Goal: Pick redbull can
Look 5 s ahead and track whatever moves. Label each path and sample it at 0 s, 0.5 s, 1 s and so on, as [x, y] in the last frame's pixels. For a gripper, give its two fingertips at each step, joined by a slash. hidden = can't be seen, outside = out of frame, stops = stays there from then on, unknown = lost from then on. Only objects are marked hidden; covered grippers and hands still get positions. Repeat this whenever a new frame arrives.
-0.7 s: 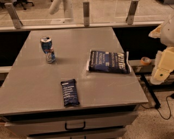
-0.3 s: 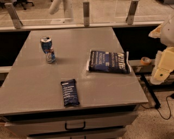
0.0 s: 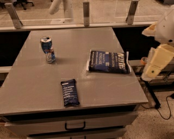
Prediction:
crumpled blue and silver Red Bull can: [48, 50] [48, 50] [48, 50] [48, 50] [48, 50] [48, 50] [48, 50] [48, 50] [48, 48] [49, 43] [52, 32]
robot gripper with yellow fingers: [145, 79]/[143, 33] [113, 70]/[118, 30] [90, 66]/[98, 28] [78, 64]/[87, 26] [71, 65]/[81, 29] [60, 64]/[71, 32] [52, 59]/[65, 30] [45, 56]/[57, 33] [42, 51]/[51, 36] [41, 44]/[48, 33] [43, 31]/[51, 22]

